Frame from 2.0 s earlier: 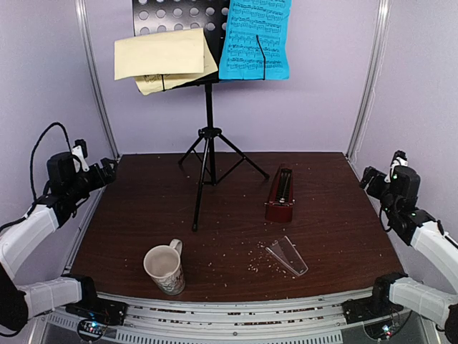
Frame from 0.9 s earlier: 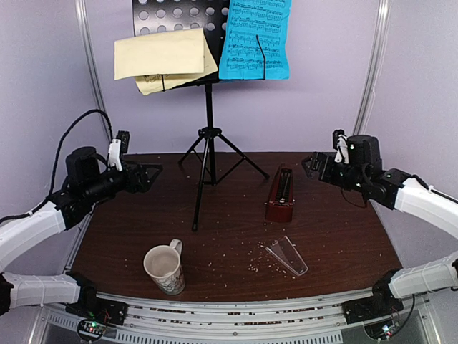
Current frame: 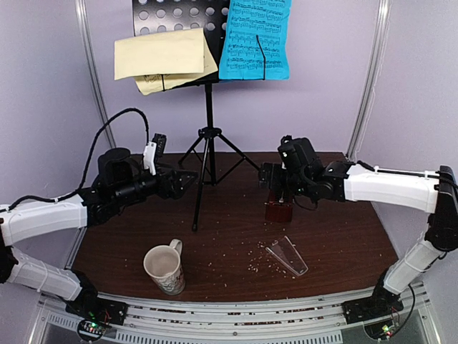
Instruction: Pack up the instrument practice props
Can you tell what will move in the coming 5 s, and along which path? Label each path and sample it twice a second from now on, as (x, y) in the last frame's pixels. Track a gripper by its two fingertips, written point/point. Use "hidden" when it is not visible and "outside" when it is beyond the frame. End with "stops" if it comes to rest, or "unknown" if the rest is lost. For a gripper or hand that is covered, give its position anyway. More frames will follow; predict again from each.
dark red metronome: (281, 196) (281, 196) (281, 196) (273, 201) (247, 218) (229, 232) stops
left gripper: (198, 175)/(195, 173) (198, 173)/(195, 171) (198, 170)/(195, 168) (200, 171)/(198, 170) (202, 168)/(200, 166) (201, 167)/(199, 166) (199, 167)/(197, 166) (201, 179)/(199, 176) (202, 187)/(201, 185) (203, 196)/(202, 193) (209, 215)/(208, 211)
right gripper: (259, 176)/(263, 168) (270, 178)/(274, 170) (269, 180)/(283, 176) (268, 187)/(279, 184) (244, 206)/(253, 200) (223, 213)/(232, 206) (230, 193)/(235, 187) (276, 189)/(280, 184) (263, 208)/(267, 203) (250, 227)/(255, 221) (247, 228)/(251, 222)

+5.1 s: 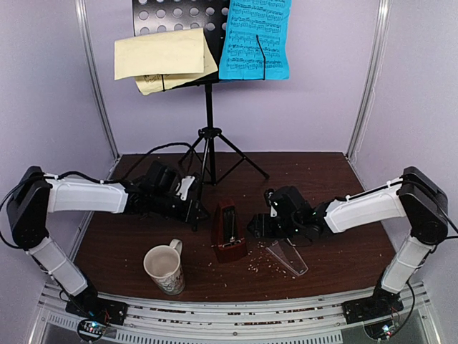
dark red metronome: (228, 233) (229, 233) (231, 234) (231, 234) (232, 234) (238, 232) (244, 232) (245, 231) (241, 231) (236, 231) (234, 231)
left gripper: (210, 217)/(209, 214) (219, 214)/(218, 210) (225, 206)/(224, 202) (209, 214)/(209, 211) (215, 233)/(214, 228) (223, 231)/(223, 226) (233, 220)/(232, 216) (224, 202)/(223, 200) (215, 194)/(214, 192) (205, 187)/(204, 185) (193, 175)/(192, 173)
right gripper: (247, 228)/(251, 221) (251, 232)/(255, 226) (259, 229)/(262, 224) (257, 232)/(260, 226) (255, 231)/(258, 226) (255, 229)/(259, 224) (263, 227)/(266, 222) (266, 229)/(269, 224) (260, 237)/(263, 231) (251, 237)/(255, 232) (249, 228)/(253, 224)

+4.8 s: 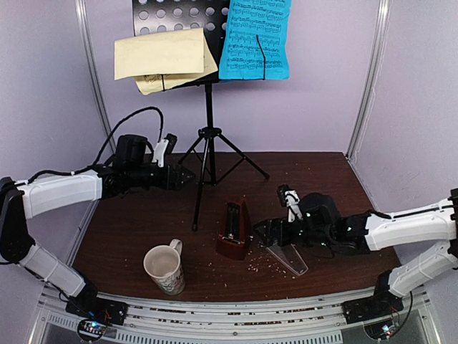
left gripper: (195, 176)/(194, 174) (190, 173)/(188, 171) (185, 170)/(183, 167) (180, 166)/(177, 164) stops
right gripper: (253, 229)/(256, 225) (244, 226)/(247, 222) (235, 223)/(239, 219) (226, 220)/(230, 216) (230, 220)/(233, 216) (230, 219)/(233, 215) stops

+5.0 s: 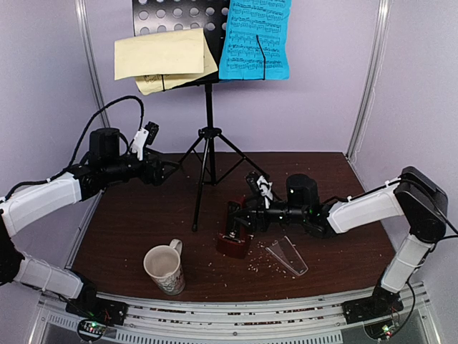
left gripper: (180, 166)/(177, 163) (180, 166)/(177, 163) (181, 166)/(178, 163) (215, 202)/(211, 199) (230, 220)/(226, 213) (238, 225)/(233, 217) (238, 223)/(234, 215) (238, 222)/(234, 215) (236, 226)/(233, 220) (235, 233)/(231, 227) (234, 240)/(231, 233)
right gripper: (232, 216)/(234, 213) (232, 216)/(234, 213) (227, 216)/(230, 212) (248, 194)/(264, 180) (264, 195)/(283, 186) (266, 194)/(286, 187) (267, 194)/(286, 187) (267, 195)/(287, 188) (267, 196)/(287, 190) (264, 210)/(278, 205) (253, 230)/(259, 225)

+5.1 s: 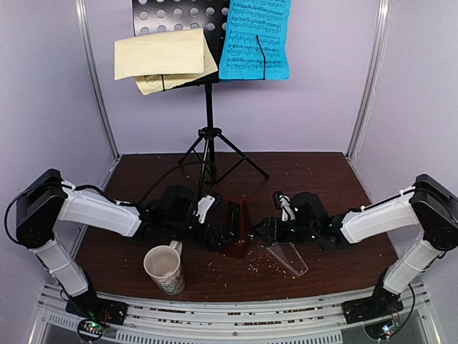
clear plastic metronome cover: (287, 256) (287, 256) (287, 256) (287, 256) (287, 256) (287, 255) (285, 251) (277, 245) (273, 268) stops
left gripper: (235, 240)/(231, 234) (235, 243)/(232, 236) (226, 216)/(223, 211) (209, 190)/(207, 187) (198, 177)/(195, 174) (197, 175)/(193, 173) (203, 178)/(199, 175) (226, 188)/(218, 173) (245, 234)/(245, 221) (244, 259)/(251, 251) (246, 262)/(251, 256)
right gripper: (251, 230)/(257, 225) (248, 222)/(253, 217) (259, 209)/(263, 205) (283, 231)/(286, 226) (294, 254)/(295, 246) (293, 259)/(292, 250) (291, 255)/(291, 249) (284, 242)/(285, 239) (277, 261)/(278, 258) (272, 262)/(273, 259) (271, 262)/(273, 258)

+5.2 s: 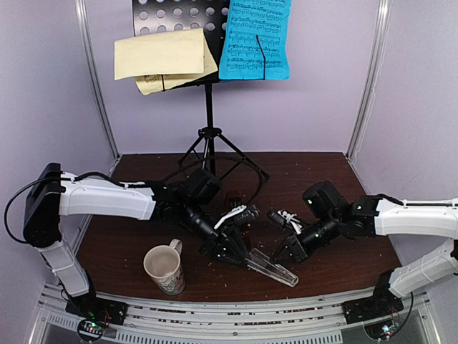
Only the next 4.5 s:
clear plastic metronome cover: (270, 267) (272, 265) (275, 250) (280, 180) (278, 150) (278, 147) (279, 146) (279, 147) (283, 157) (304, 174)
left gripper: (247, 264)/(251, 258) (249, 262)/(252, 258) (255, 250)/(256, 246) (264, 187)/(263, 183) (260, 161)/(259, 159) (260, 159)/(259, 157) (261, 158)/(259, 156) (261, 158)/(259, 155) (254, 174)/(252, 170) (239, 219)/(236, 211)
right gripper: (271, 262)/(273, 258) (270, 259)/(272, 256) (274, 238)/(277, 233) (298, 159)/(301, 155) (291, 151)/(295, 148) (281, 139)/(285, 136) (279, 134)/(283, 130) (279, 135)/(282, 132) (281, 146)/(284, 143) (299, 165)/(303, 162)

